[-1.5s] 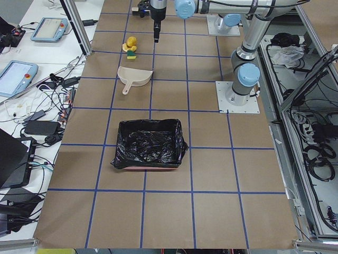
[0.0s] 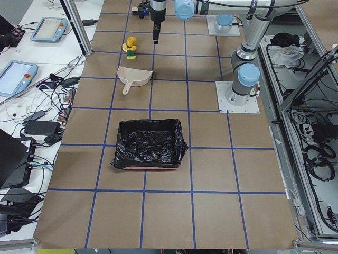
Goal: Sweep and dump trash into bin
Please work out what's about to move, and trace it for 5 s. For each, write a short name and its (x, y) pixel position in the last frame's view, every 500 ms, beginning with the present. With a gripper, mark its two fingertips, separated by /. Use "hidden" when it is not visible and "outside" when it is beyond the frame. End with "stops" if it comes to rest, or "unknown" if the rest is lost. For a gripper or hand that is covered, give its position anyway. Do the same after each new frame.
hand brush with black bristles: (145, 11) (145, 11) (145, 11) (145, 11) (145, 11) (145, 10) (145, 10) (146, 10) (144, 11) (140, 13) (136, 16)
robot's left gripper: (156, 44)/(157, 34) (155, 53)/(156, 42) (143, 68)/(147, 59) (128, 74)/(139, 68) (124, 77)/(137, 73) (122, 82)/(137, 82) (116, 84)/(131, 86) (122, 88)/(135, 89) (122, 91)/(135, 91) (121, 89)/(135, 89) (124, 89)/(132, 89)
robot's right gripper: outside outside (151, 3)/outside (153, 9)/(154, 4) (155, 11)/(156, 6) (156, 12)/(157, 8) (156, 11)/(157, 9) (157, 11)/(157, 10) (156, 10)/(156, 9) (152, 12)/(152, 10) (149, 16)/(148, 15)

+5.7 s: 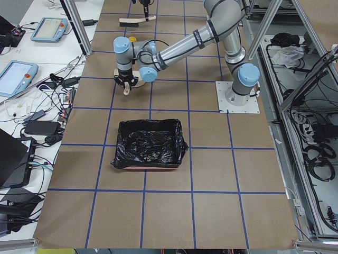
hand brush with black bristles: (135, 22) (134, 26) (134, 30) (134, 33) (135, 36) (135, 40) (136, 44) (137, 49) (138, 54) (138, 56) (139, 59)
robot's right gripper: (147, 22)/(147, 20) (147, 27)/(147, 25) (146, 30)/(146, 29) (146, 34)/(146, 32) (147, 37)/(147, 35) (148, 40)/(148, 38) (149, 44)/(149, 42) (150, 49)/(151, 47) (153, 53)/(153, 51) (153, 58)/(154, 57) (154, 64)/(155, 62)

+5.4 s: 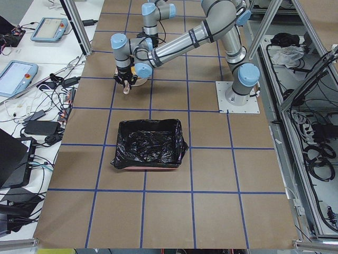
beige dustpan: (132, 78) (132, 78) (132, 77) (132, 74) (132, 64) (132, 60) (135, 73) (140, 93) (144, 113) (151, 133) (155, 143)
hand brush with black bristles: (139, 61) (138, 44) (135, 32) (133, 20) (134, 7) (138, 7) (140, 8) (141, 9) (142, 10) stops
yellow-orange toy potato: (134, 70) (134, 70) (134, 69) (134, 66) (135, 58) (138, 58) (143, 72) (149, 91) (155, 110) (161, 128) (164, 137)
pale curved food piece: hidden hidden hidden hidden hidden hidden hidden hidden (131, 108) (137, 127) hidden
robot's left gripper: (125, 89)/(131, 89) (126, 88)/(131, 89) (126, 89)/(131, 89) (126, 86)/(131, 86) (127, 78)/(133, 78) (129, 73)/(135, 72) (134, 81)/(140, 80) (141, 107)/(147, 106) (143, 133)/(150, 132) (148, 155)/(156, 154) (147, 161)/(155, 161)
robot's right gripper: (155, 65)/(156, 63) (152, 53)/(153, 51) (150, 41)/(151, 39) (145, 21)/(146, 19) (145, 8)/(146, 6) (149, 7)/(150, 5) (151, 9)/(151, 7) stops

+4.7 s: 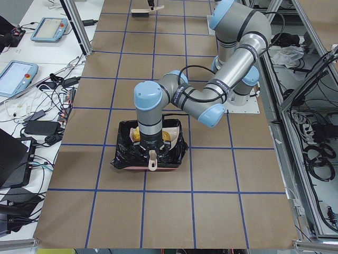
beige dustpan: (154, 142) (156, 143) (159, 144) (156, 150) (151, 151) (148, 140) (146, 126) (145, 107) (143, 88) (140, 76) (133, 76)
robot's left gripper: (149, 161)/(157, 161) (145, 157)/(153, 158) (144, 155)/(151, 155) (132, 160)/(140, 160) (127, 149)/(134, 150) (122, 133)/(129, 134) (121, 130)/(128, 131) (120, 116)/(126, 118) (128, 102)/(134, 104) (127, 88)/(133, 89) (121, 89)/(126, 90)
robot's right gripper: (152, 11)/(153, 8) (151, 9)/(152, 5) (149, 0)/outside outside outside stops

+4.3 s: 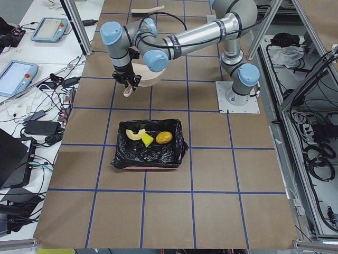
beige dustpan: (143, 77) (136, 76) (131, 76) (132, 77) (133, 77) stops
robot's left gripper: (129, 90)/(134, 91) (123, 90)/(128, 91) (121, 88)/(126, 88) (121, 87)/(126, 88) (122, 89)/(127, 89) (123, 88)/(128, 88) (124, 89)/(129, 89) (124, 89)/(129, 89) (125, 88)/(130, 88) (125, 84)/(133, 83) (130, 67)/(138, 65)

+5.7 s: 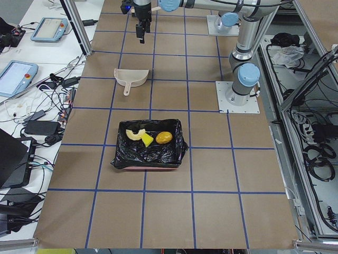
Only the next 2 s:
robot's left gripper: (141, 44)/(147, 35) (159, 45)/(160, 35) stops

